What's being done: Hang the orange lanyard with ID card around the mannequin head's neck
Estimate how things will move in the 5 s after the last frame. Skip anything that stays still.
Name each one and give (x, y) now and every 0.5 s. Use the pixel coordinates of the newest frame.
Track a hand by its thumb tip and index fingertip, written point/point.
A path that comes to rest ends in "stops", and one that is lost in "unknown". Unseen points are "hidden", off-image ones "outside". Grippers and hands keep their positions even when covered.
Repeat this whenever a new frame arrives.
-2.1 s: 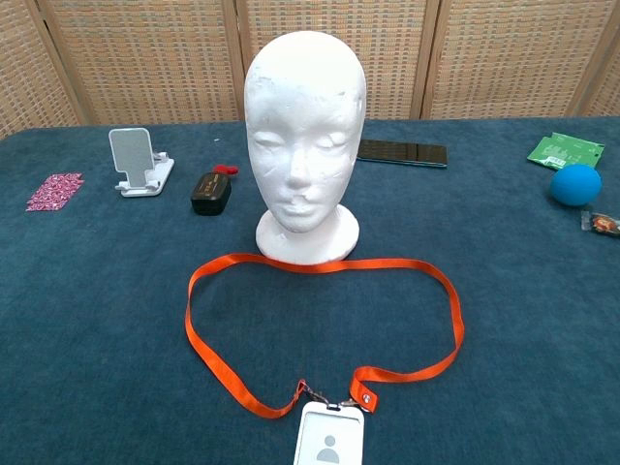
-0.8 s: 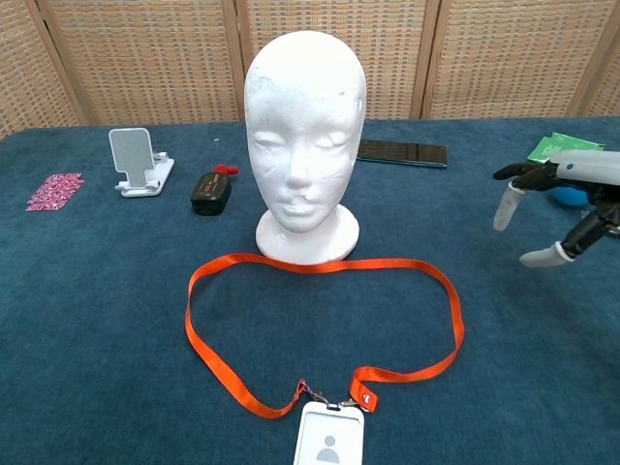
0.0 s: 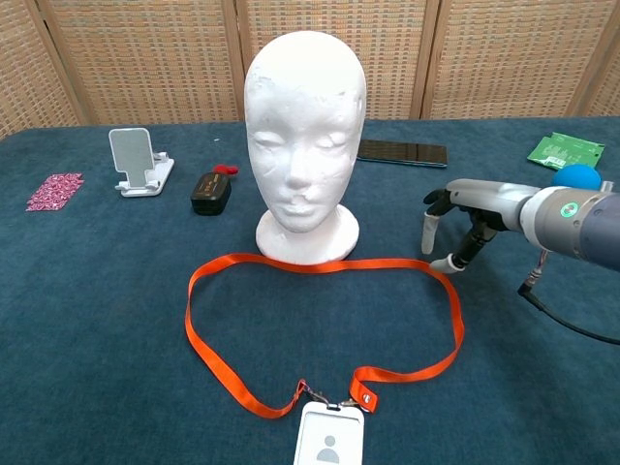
left robot hand: outside outside outside outside (61, 226)/(92, 159) (173, 234)/(183, 214) (217, 252)/(223, 238) (237, 263)/(241, 252) (241, 264)/(240, 257) (237, 265)/(233, 259) (222, 267)/(217, 260)
right robot hand: (432, 265)/(426, 252) (425, 273)/(423, 262) (421, 271)/(423, 265) (422, 270)/(425, 265) (425, 270)/(428, 265) (425, 272)/(428, 266) (423, 276)/(426, 270) (426, 280)/(429, 274) (426, 281)/(429, 275) (426, 284)/(429, 279) (426, 297)/(428, 291)

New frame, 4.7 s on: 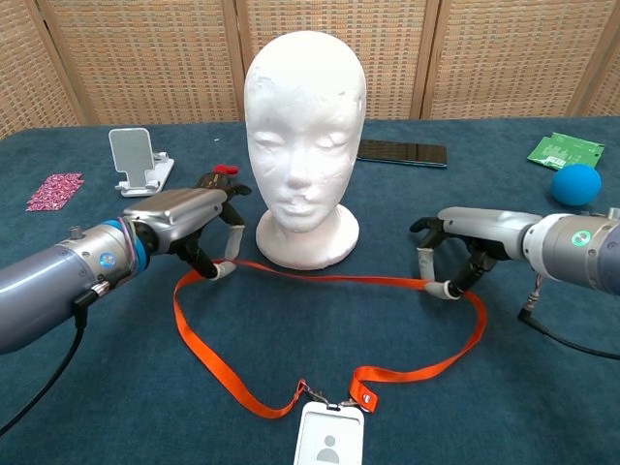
orange lanyard with ID card: (328, 356) (325, 357) (325, 361) (327, 356) (326, 349) (326, 332) (328, 298) (335, 227) (334, 161) (332, 157) (332, 153)
left robot hand: (233, 265)/(230, 259) (214, 268)/(209, 261) (213, 269)/(208, 262) (211, 253)/(206, 245) (197, 234)/(191, 226) (190, 199)/(182, 191) (190, 148)/(180, 139) (200, 72)/(181, 66) (195, 16)/(173, 11) (209, 5)/(193, 3) (221, 12)/(209, 8)
right robot hand: (426, 287)/(429, 282) (426, 304)/(427, 297) (432, 329)/(431, 323) (447, 316)/(445, 309) (449, 326)/(448, 319) (459, 298)/(459, 290) (471, 210)/(470, 200) (471, 82)/(473, 70) (452, 2)/(457, 0) (432, 1)/(435, 0) (419, 0)/(422, 0)

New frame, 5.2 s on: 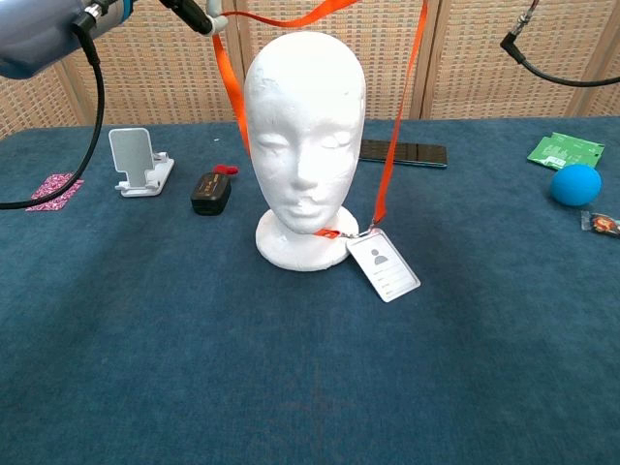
orange lanyard with ID card: (333, 151) (335, 221) (319, 233) (312, 237) (312, 237) (312, 237) (312, 237) (312, 237) (320, 258) (323, 281) (322, 291)
left robot hand: (226, 20)/(214, 14) (243, 85)/(247, 9) (204, 73)/(212, 2) outside outside outside outside outside outside outside outside
right robot hand: (417, 0)/(418, 0) (414, 70)/(401, 10) (477, 64)/(468, 3) (549, 66)/(549, 0) (573, 140)/(561, 83) (525, 222)/(482, 224) (448, 262)/(415, 265) (417, 274)/(390, 276) (426, 310)/(404, 318) (418, 363)/(398, 368) (412, 359)/(391, 363)

